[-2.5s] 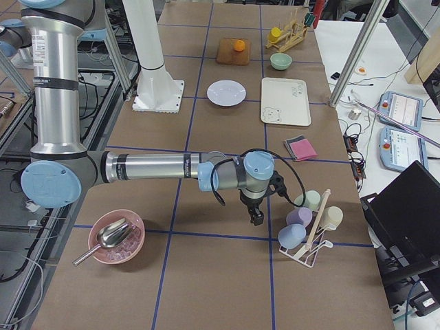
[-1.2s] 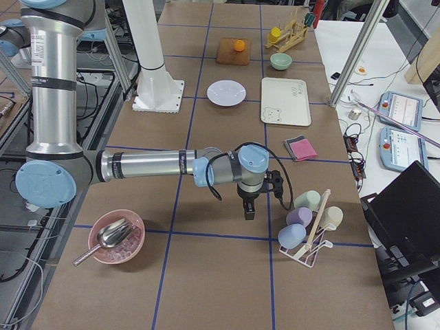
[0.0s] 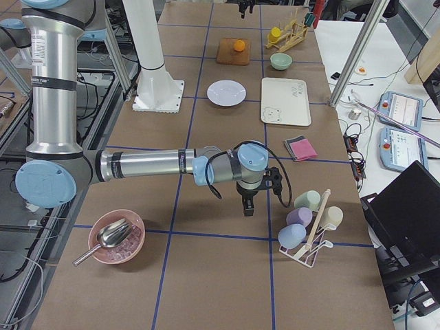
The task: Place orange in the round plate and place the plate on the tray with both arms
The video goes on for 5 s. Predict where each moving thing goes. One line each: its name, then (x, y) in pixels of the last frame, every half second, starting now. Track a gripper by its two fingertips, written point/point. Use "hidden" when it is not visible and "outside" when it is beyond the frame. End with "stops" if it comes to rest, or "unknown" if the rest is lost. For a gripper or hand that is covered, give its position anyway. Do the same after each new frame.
orange: (239, 45) (239, 45) (239, 45) (239, 45) (239, 45) (239, 45) (238, 52) (235, 66) (233, 80) (229, 88) (226, 92)
robot's left gripper: (250, 17)/(243, 21) (248, 29)/(241, 34) (245, 37)/(238, 42) (243, 41)/(236, 46) (244, 45)/(237, 51) (244, 46)/(237, 52) (241, 49)/(236, 52) (241, 54)/(238, 58) (236, 78)/(234, 84) (229, 92)/(227, 99) (229, 93)/(226, 99)
robot's right gripper: (244, 190)/(246, 212) (243, 190)/(246, 212) (243, 190)/(246, 212) (243, 190)/(245, 212) (243, 190)/(245, 212) (242, 190)/(245, 212) (242, 190)/(245, 211) (242, 189)/(245, 211) (242, 186)/(246, 208) (241, 183)/(245, 204) (241, 180)/(246, 201)

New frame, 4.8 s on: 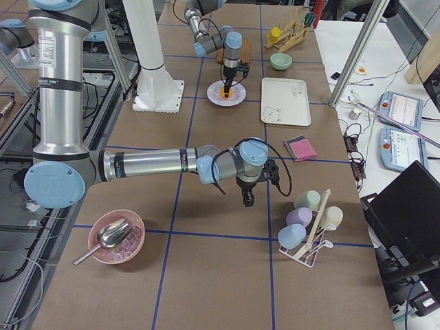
robot's left gripper: (229, 93)/(226, 99) (229, 90)/(226, 98) (230, 82)/(227, 89) (235, 67)/(231, 74) (244, 54)/(239, 61) (248, 41)/(243, 47) stops
robot's right gripper: (241, 181)/(245, 202) (241, 179)/(246, 199) (243, 162)/(247, 182) (246, 131)/(246, 149) (241, 116)/(238, 133) (230, 103)/(226, 119) (223, 95)/(219, 111) (222, 95)/(219, 110) (224, 99)/(222, 107) (223, 102)/(223, 103) (228, 93)/(228, 94)

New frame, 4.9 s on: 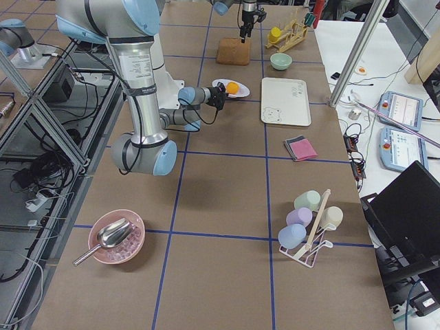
orange: (232, 87) (238, 84) (254, 87) (271, 90) (289, 94) stops
round white plate: (230, 89) (234, 86) (250, 88) (267, 92) (284, 95) stops
robot's left gripper: (248, 41)/(243, 46) (248, 41)/(243, 46) (248, 41)/(243, 46) (248, 40)/(243, 46) (248, 40)/(243, 45) (248, 40)/(243, 45) (248, 40)/(243, 45) (248, 40)/(242, 45) (247, 38)/(241, 44) (247, 32)/(241, 38) (249, 21)/(241, 26)
robot's right gripper: (228, 94)/(228, 95) (231, 90)/(231, 91) (239, 86)/(239, 87) (263, 92)/(263, 93) (274, 96)/(274, 97) (275, 96)/(274, 97) (269, 90)/(263, 99) (252, 86)/(245, 99) (243, 97)/(238, 113) (247, 127)/(247, 144) (238, 170)/(245, 188)

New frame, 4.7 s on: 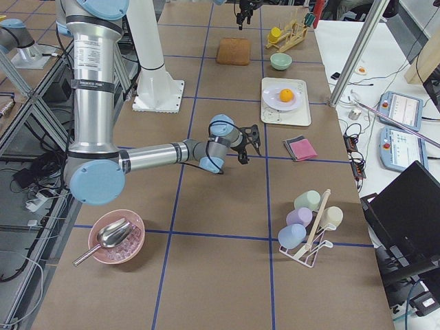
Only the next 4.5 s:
robot's left gripper: (248, 28)/(241, 33) (250, 17)/(242, 22) (253, 9)/(244, 15) (251, 8)/(244, 13) stops
robot's right gripper: (245, 142)/(247, 160) (237, 181)/(245, 199) (243, 190)/(255, 210) (246, 187)/(258, 207) (246, 182)/(258, 202) (245, 179)/(257, 199) (245, 179)/(256, 199) stops

